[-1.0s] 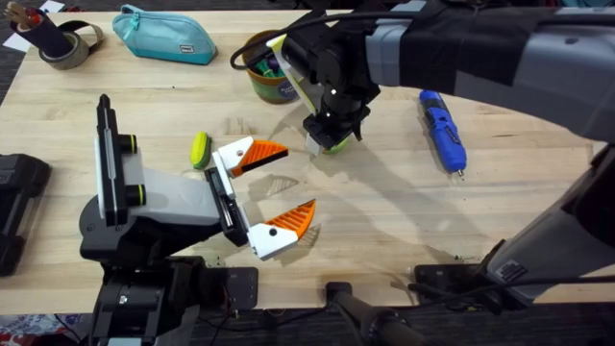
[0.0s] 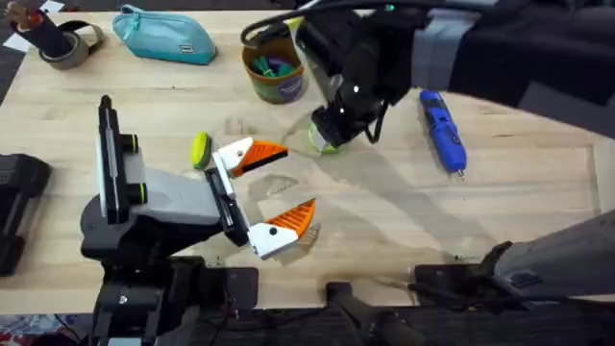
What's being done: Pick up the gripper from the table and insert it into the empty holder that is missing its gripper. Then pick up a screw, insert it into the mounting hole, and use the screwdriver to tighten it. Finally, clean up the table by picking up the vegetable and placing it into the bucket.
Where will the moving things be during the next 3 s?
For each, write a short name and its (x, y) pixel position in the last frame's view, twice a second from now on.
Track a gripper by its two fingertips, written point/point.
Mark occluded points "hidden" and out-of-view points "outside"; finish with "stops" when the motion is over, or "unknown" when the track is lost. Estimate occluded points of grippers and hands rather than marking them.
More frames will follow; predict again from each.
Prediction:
right gripper: (319, 148)/(339, 109) (321, 151)/(339, 111) (322, 154)/(338, 114) (323, 155)/(338, 115) (323, 155)/(338, 115) (324, 152)/(337, 118) (326, 149)/(336, 121)

